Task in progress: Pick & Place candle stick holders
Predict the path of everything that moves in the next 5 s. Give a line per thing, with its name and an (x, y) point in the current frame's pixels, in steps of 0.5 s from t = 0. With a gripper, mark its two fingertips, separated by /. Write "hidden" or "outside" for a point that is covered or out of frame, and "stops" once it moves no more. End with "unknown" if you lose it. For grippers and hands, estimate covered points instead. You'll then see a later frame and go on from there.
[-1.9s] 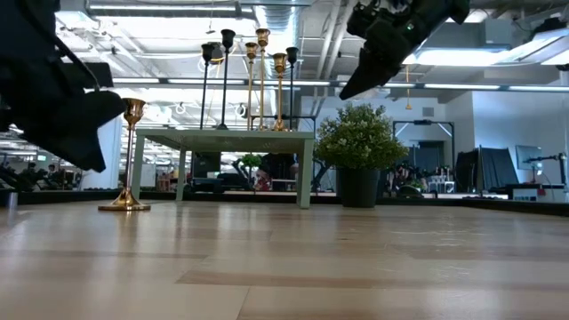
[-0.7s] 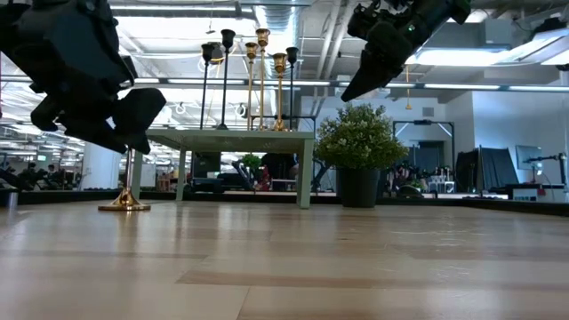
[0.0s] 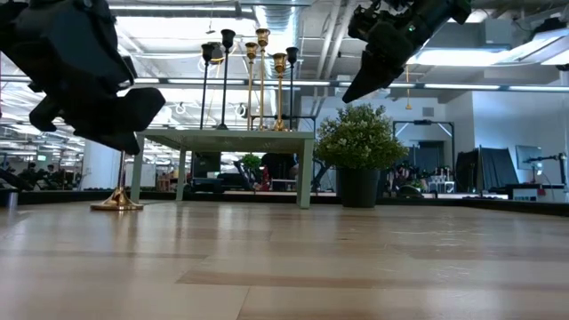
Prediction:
gold candlestick holder: (122, 156) (124, 150) (152, 89) (177, 45) (183, 67) (187, 79) (191, 92) stops
robot's left gripper: (132, 155)/(134, 155) (138, 149)/(139, 148) (171, 68)/(172, 68) (188, 33)/(188, 33) (196, 67)/(197, 67) (198, 85)/(199, 85) (199, 93)/(200, 93) (200, 92)/(203, 91) (196, 85)/(199, 84) (193, 89)/(203, 87) (190, 89)/(206, 86)

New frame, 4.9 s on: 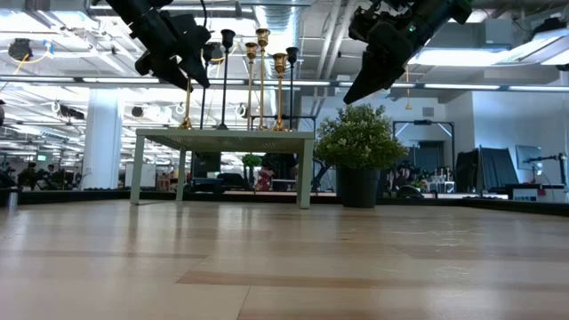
robot's left gripper: (191, 89)/(205, 86) (189, 90)/(207, 85) (191, 88)/(210, 83) (188, 87)/(206, 82) (189, 66)/(204, 55) (168, 68)/(185, 61) (152, 84)/(167, 75) (149, 91)/(156, 82) (152, 81)/(155, 71) stops

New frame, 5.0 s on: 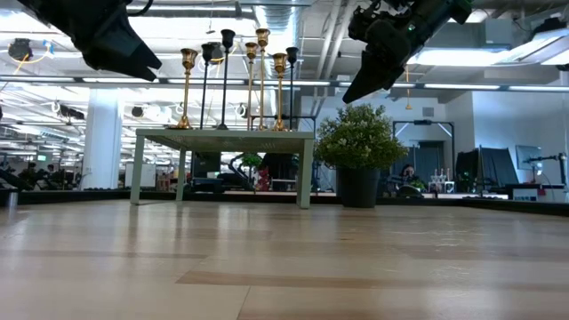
robot's left gripper: (154, 78)/(158, 68) (155, 77)/(159, 66) (158, 73)/(163, 59) (162, 80)/(165, 74) (166, 82)/(166, 82) (171, 99)/(171, 99) (188, 104)/(188, 104) (190, 102)/(190, 102) (196, 102)/(196, 102) (191, 123)/(192, 123) (202, 107)/(202, 107)

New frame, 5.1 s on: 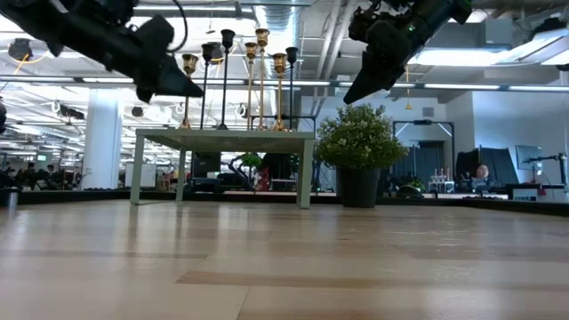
robot's left gripper: (202, 97)/(202, 97) (179, 83)/(179, 83) (164, 68)/(164, 68) (141, 54)/(141, 53) (145, 53)/(145, 53) (150, 72)/(150, 71) (138, 53)/(137, 53) (141, 66)/(141, 65) (138, 103)/(138, 103) stops
robot's right gripper: (345, 102)/(345, 102) (335, 91)/(335, 91) (342, 80)/(342, 80) (354, 61)/(354, 61) (354, 61)/(354, 61) (353, 61)/(353, 61) (353, 62)/(353, 62) (356, 64)/(356, 64) (355, 63)/(355, 63) (378, 39)/(378, 39) (414, 28)/(414, 28)

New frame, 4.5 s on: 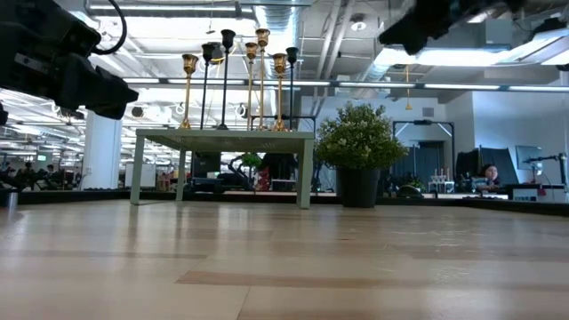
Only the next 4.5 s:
robot's right gripper: (378, 39)/(378, 39) (414, 28)/(414, 28) (436, 40)/(436, 40) (461, 28)/(461, 28) (455, 67)/(455, 67) (459, 79)/(459, 79) stops

